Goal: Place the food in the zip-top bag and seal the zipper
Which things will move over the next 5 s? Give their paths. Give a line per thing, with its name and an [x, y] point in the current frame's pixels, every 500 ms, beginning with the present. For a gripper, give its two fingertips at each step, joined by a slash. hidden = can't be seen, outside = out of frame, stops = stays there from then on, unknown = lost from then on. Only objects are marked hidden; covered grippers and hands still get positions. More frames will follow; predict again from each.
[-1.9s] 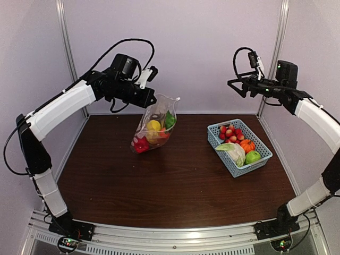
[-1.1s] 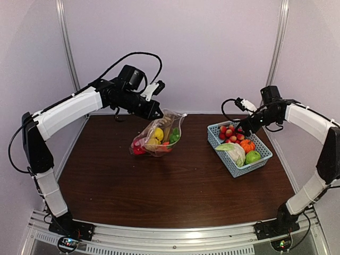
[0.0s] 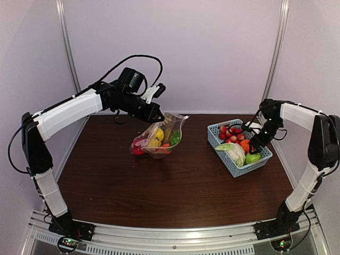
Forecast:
green cabbage: [253, 158] [253, 158] [253, 157] [254, 137] [214, 112] [177, 120] [178, 126] [170, 134] [166, 137] stops
red bell pepper: [139, 147] [139, 147] [139, 147] [139, 147] [142, 149] [149, 153] [149, 154] [149, 152] [147, 148] [145, 142] [145, 142]
orange carrot with green leaves: [165, 147] [165, 147] [165, 147] [165, 148] [170, 148] [175, 150] [175, 150] [174, 148] [171, 148] [167, 150] [167, 151]
yellow lemon: [159, 135] [159, 135] [158, 135] [158, 135] [161, 136] [167, 139] [168, 140] [162, 146] [163, 142] [168, 132] [169, 133]
robot's left gripper: [163, 120]/[163, 120] [162, 120]/[163, 120] [162, 120]/[162, 120] [162, 119]/[162, 119] [166, 117]/[166, 117] [168, 113]/[169, 113] [169, 113]/[169, 113] [167, 110]/[167, 110] [157, 97]/[158, 97] [165, 113]/[165, 113] [165, 114]/[165, 114]
robot's right gripper: [251, 153]/[259, 145] [249, 160]/[257, 153] [249, 160]/[257, 155] [252, 138]/[260, 132] [217, 114]/[220, 105] [180, 121]/[181, 112] [177, 126]/[181, 116] [183, 112]/[188, 99] [227, 104]/[236, 97] [235, 126]/[244, 119] [234, 138]/[244, 132]

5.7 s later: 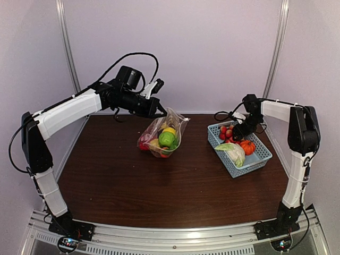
clear zip-top bag: [163, 134] [163, 134] [163, 134] [164, 134] [165, 134] [167, 134] [170, 134] [172, 132] [165, 128] [164, 132] [162, 131]
green cabbage: [167, 139] [167, 139] [167, 139] [168, 139] [170, 139] [172, 138] [176, 138] [179, 133] [171, 131] [170, 136] [169, 135]
bunch of red lychees: [231, 135] [233, 133] [235, 130] [236, 118] [223, 100] [205, 81] [185, 98] [182, 119] [176, 130] [175, 130] [173, 131]
red bell pepper: [145, 142] [145, 142] [145, 142] [146, 142] [145, 143] [147, 143] [152, 148] [157, 148] [145, 139] [147, 149] [146, 146]
orange carrot with green leaves: [167, 151] [167, 151] [167, 151] [167, 151] [171, 150] [172, 150] [177, 149] [182, 146] [170, 145] [172, 150] [171, 149]
yellow lemon: [169, 133] [169, 133] [169, 133] [168, 132] [167, 131] [168, 131] [171, 136] [168, 145] [157, 139] [159, 146] [158, 144]
robot's left gripper: [166, 115]/[166, 115] [166, 115]/[166, 115] [166, 115]/[166, 115] [168, 116]/[168, 116] [171, 114]/[171, 114] [172, 113]/[172, 113] [174, 108]/[174, 108] [174, 100]/[175, 100] [170, 103]/[170, 103] [165, 99]/[165, 99] [164, 103]/[164, 103]
robot's right gripper: [234, 139]/[243, 135] [239, 138]/[243, 136] [242, 120]/[246, 118] [243, 108]/[247, 106] [234, 86]/[236, 85] [218, 63]/[216, 64] [199, 81]/[197, 82] [190, 111]/[190, 112] [192, 113]/[196, 109] [191, 132]/[198, 129] [182, 130]/[190, 128]

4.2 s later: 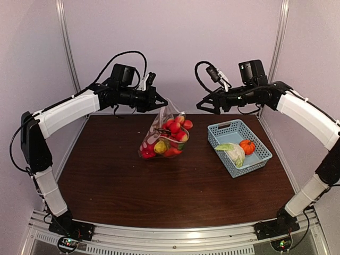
bunch of red lychees: [176, 130] [174, 130] [173, 131] [171, 130] [174, 132] [177, 134] [174, 133] [173, 133] [175, 137] [176, 137] [173, 138]
red bell pepper: [148, 151] [147, 148] [147, 147] [150, 151] [149, 152] [149, 152] [149, 150] [149, 148] [147, 147] [152, 150] [151, 143]
robot's right gripper: [197, 107]/[203, 101] [186, 132]/[193, 130] [180, 132]/[184, 131] [172, 124]/[175, 122] [176, 116]/[186, 109] [190, 135]/[197, 126] [185, 139]/[188, 133] [181, 127]/[183, 123] [170, 127]/[173, 122] [184, 132]/[186, 119] [183, 140]/[185, 127]

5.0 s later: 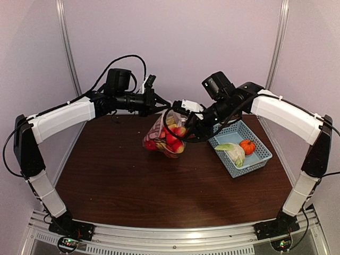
clear zip-top bag: [166, 134] [165, 134] [171, 138] [171, 139] [171, 141] [171, 142] [171, 141] [169, 139] [167, 141] [166, 139] [167, 137]
green cabbage: hidden hidden [181, 149] [181, 149] [181, 152] [182, 154] [182, 151] hidden [173, 142] [173, 138] [175, 137]
bunch of red lychees: [173, 138] [173, 138] [173, 138] [173, 135] [172, 132] [171, 127] [171, 134] [176, 139] [184, 135] [183, 151] [184, 166]
red bell pepper: [151, 143] [151, 143] [158, 149] [157, 150] [156, 154] [156, 158] [156, 157] [154, 154] [151, 160] [149, 157] [151, 155]
orange carrot with green leaves: [172, 152] [172, 153] [175, 158] [174, 159] [172, 161] [171, 163] [175, 161] [176, 156] [174, 156] [175, 153] [177, 150]
yellow lemon: [161, 145] [161, 145] hidden hidden hidden hidden hidden hidden [162, 156] [161, 149] [163, 148]
robot's left gripper: [170, 106]/[170, 106] [170, 107]/[171, 107] [173, 110]/[173, 110] [174, 112]/[175, 112] [172, 110]/[172, 110] [174, 113]/[174, 113] [175, 114]/[175, 114] [175, 113]/[175, 113] [173, 113]/[173, 113] [171, 109]/[171, 109] [168, 107]/[168, 107]
robot's right gripper: [184, 140]/[186, 127] [178, 141]/[179, 135] [171, 129]/[172, 123] [171, 123]/[172, 116] [174, 111]/[175, 104] [171, 109]/[171, 100] [171, 120]/[171, 111] [179, 128]/[181, 117] [187, 114]/[196, 99] [191, 123]/[198, 110] [199, 125]/[205, 115]

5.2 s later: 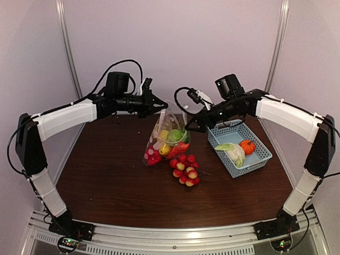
clear zip-top bag: [168, 137] [169, 138] [170, 139] [170, 140] [168, 135] [162, 123] [162, 129] [161, 134] [161, 138] stops
green cabbage: [176, 137] [177, 138] [178, 139] [177, 140] [175, 138] [170, 130] [169, 135] [168, 140] [168, 143] stops
bunch of red lychees: [185, 169] [185, 171] [184, 172] [184, 172] [184, 172] [184, 172] [184, 172] [184, 172] [186, 172] [187, 162] [182, 135]
red bell pepper: [152, 156] [153, 156] [153, 157] [152, 159] [148, 154] [141, 140] [141, 144] [140, 148] [140, 152] stops
orange carrot with green leaves: [178, 149] [179, 149] [180, 150] [179, 152] [176, 148] [169, 136] [167, 142] [165, 148] [164, 153] stops
yellow lemon: [165, 149] [165, 149] [165, 150] [163, 151] [161, 148] [154, 136] [154, 140] [153, 144] [153, 147] stops
robot's left gripper: [167, 107]/[167, 106] [168, 107]/[168, 107] [169, 120]/[177, 118] [168, 130]/[177, 132] [167, 130]/[167, 130] [161, 109]/[161, 109] [169, 128]/[169, 128] [160, 126]/[160, 126] [160, 124]/[160, 124] [163, 124]/[163, 124] [166, 125]/[166, 125]
robot's right gripper: [185, 128]/[193, 121] [176, 122]/[191, 117] [178, 121]/[186, 119] [180, 120]/[186, 119] [183, 120]/[185, 120] [181, 107]/[186, 107] [202, 122]/[207, 114] [203, 166]/[206, 160] [204, 173]/[205, 171] [211, 146]/[211, 146] [208, 127]/[208, 126]

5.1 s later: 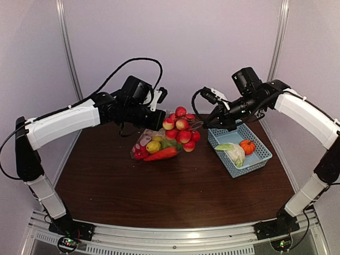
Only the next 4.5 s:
clear zip-top bag: [160, 138] [163, 143] [167, 148] [170, 147] [161, 148] [163, 149] [161, 148] [162, 152] [165, 157] [167, 162]
bunch of red lychees: [181, 129] [177, 135] [177, 142] [177, 141] [174, 144] [174, 142] [171, 142] [174, 144] [177, 146] [180, 148]
red bell pepper: [141, 152] [145, 159] [147, 164] [151, 167] [142, 160] [145, 168] [142, 166] [148, 172] [155, 180] [160, 187]
orange carrot with green leaves: [164, 153] [168, 157] [172, 161] [177, 161] [167, 161] [171, 163] [168, 163] [170, 166] [174, 168] [176, 171]
yellow lemon: [154, 147] [157, 152] [160, 156] [164, 158] [155, 154] [158, 159] [156, 158] [155, 161] [154, 164] [153, 167]
robot's left gripper: [166, 124]/[166, 124] [165, 120]/[165, 120] [179, 130]/[179, 130] [180, 129]/[180, 130] [173, 131]/[173, 131] [171, 125]/[171, 126] [174, 126]/[174, 126] [175, 130]/[175, 130] [175, 130]/[175, 130] [180, 129]/[180, 129]
robot's right gripper: [204, 126]/[204, 126] [200, 133]/[200, 133] [193, 130]/[193, 130] [187, 129]/[187, 129] [182, 133]/[186, 130] [194, 120]/[198, 115] [175, 143]/[177, 141] [173, 137]/[177, 137] [168, 141]/[170, 141] [173, 139]/[175, 138]

